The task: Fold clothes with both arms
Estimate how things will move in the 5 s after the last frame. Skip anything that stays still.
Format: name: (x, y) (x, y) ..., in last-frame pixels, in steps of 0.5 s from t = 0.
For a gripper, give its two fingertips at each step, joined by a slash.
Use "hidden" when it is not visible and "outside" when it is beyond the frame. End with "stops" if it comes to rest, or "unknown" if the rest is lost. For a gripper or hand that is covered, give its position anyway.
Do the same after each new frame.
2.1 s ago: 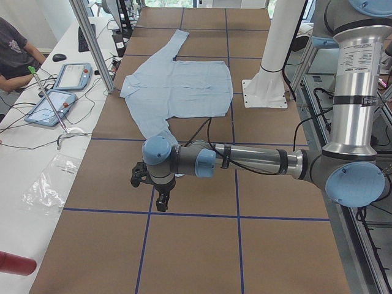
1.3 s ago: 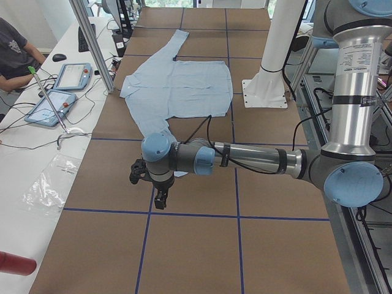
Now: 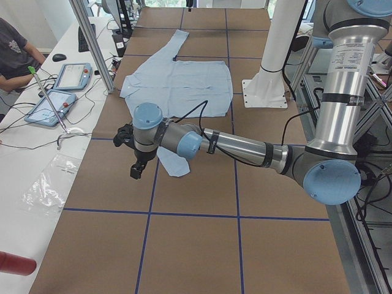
robot's left gripper: (141, 176)/(151, 158) (145, 165)/(152, 148) (147, 162)/(155, 145) (147, 160)/(155, 143) stops
robot's right gripper: (189, 14)/(187, 10) (184, 18)/(182, 14) (180, 24)/(176, 20) (178, 27)/(174, 22) (179, 30)/(175, 26) (179, 32)/(175, 29) (179, 33)/(176, 29) (180, 33)/(177, 30) (177, 31)/(177, 31) (172, 25)/(172, 25) (172, 36)/(172, 36)

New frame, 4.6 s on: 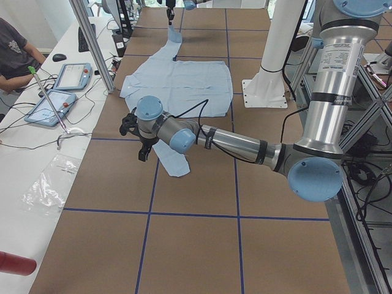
robot's left gripper: (145, 158)/(154, 141) (145, 159)/(154, 142) (143, 166)/(152, 149) (143, 170)/(152, 153) (143, 170)/(152, 153) (143, 170)/(152, 153) (143, 170)/(152, 153) (143, 170)/(152, 152) (145, 165)/(151, 149) (167, 163)/(167, 147) (175, 178)/(174, 163)
robot's right gripper: (171, 25)/(171, 25) (174, 42)/(174, 42) (171, 60)/(171, 60) (160, 70)/(160, 70) (155, 79)/(155, 79) (156, 86)/(156, 86) (154, 90)/(154, 90) (153, 92)/(153, 87) (153, 86)/(153, 79) (157, 68)/(158, 62) (165, 54)/(165, 48)

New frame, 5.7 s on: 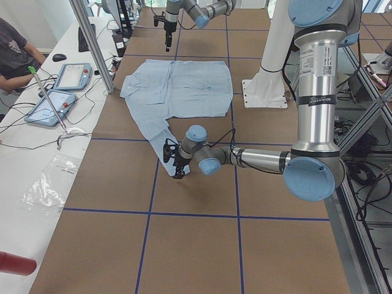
light blue long-sleeved shirt: (174, 99) (174, 99) (174, 99) (174, 99) (174, 99) (174, 98) (174, 95) (174, 92) (175, 90) stops
robot's left gripper: (175, 178)/(174, 166) (175, 179)/(175, 169) (175, 178)/(175, 171) (176, 178)/(176, 172) (177, 171)/(177, 171) (174, 147)/(174, 147) (158, 109)/(158, 109) (151, 73)/(151, 73) (155, 50)/(155, 50) (163, 51)/(163, 51) (163, 54)/(163, 54)
robot's right gripper: (167, 52)/(167, 45) (168, 52)/(167, 45) (168, 53)/(167, 46) (168, 53)/(167, 46) (167, 52)/(167, 45) (170, 49)/(169, 42) (178, 39)/(176, 32) (181, 32)/(180, 26) stops

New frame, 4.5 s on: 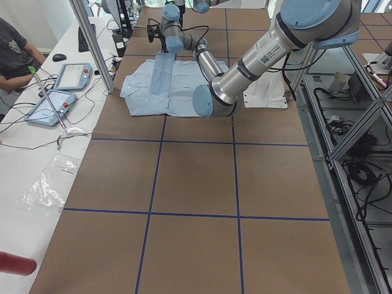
robot's left gripper: (163, 50)/(163, 50) (163, 54)/(163, 54) (165, 62)/(165, 62) (174, 62)/(174, 54) (176, 69)/(176, 56) (184, 80)/(184, 67) (193, 94)/(194, 81) (196, 99)/(196, 86) stops
robot's right gripper: (181, 31)/(180, 25) (181, 32)/(180, 25) (180, 31)/(179, 24) (179, 30)/(179, 24) (180, 31)/(180, 25) (188, 39)/(188, 33) (203, 52)/(203, 46) (215, 61)/(215, 55) (219, 63)/(219, 57) (220, 65)/(220, 60) (220, 65)/(220, 61)

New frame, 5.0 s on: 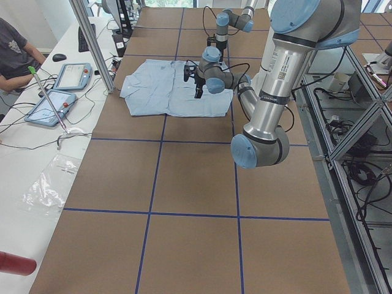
robot's left gripper: (196, 98)/(196, 85) (196, 98)/(196, 85) (196, 98)/(197, 85) (197, 102)/(198, 89) (210, 111)/(210, 99) (218, 115)/(217, 105) (219, 116)/(218, 109) (221, 117)/(221, 110) (223, 118)/(222, 112) stops

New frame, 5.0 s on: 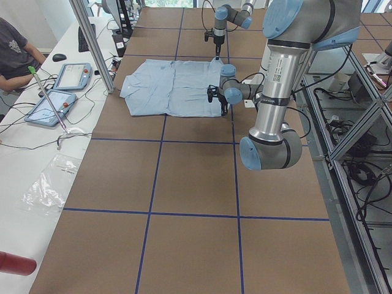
light blue long-sleeved shirt: (176, 89) (176, 89) (176, 89) (174, 88) (172, 87) (169, 86) (164, 86) (160, 86) (156, 85) stops
robot's left gripper: (223, 116)/(223, 113) (223, 115)/(223, 113) (223, 112)/(223, 112) (223, 107)/(223, 107) (209, 99)/(209, 99) (200, 96)/(200, 96) (195, 94)/(195, 94) (170, 96)/(170, 96) (147, 95)/(147, 95) (140, 99)/(140, 99) (137, 102)/(137, 102)
robot's right gripper: (217, 60)/(217, 60) (217, 60)/(217, 59) (216, 58)/(216, 58) (211, 53)/(211, 53) (201, 46)/(201, 46) (190, 42)/(190, 42) (183, 40)/(183, 40) (171, 39)/(171, 39) (158, 41)/(158, 41) (148, 45)/(148, 45) (145, 46)/(145, 46)

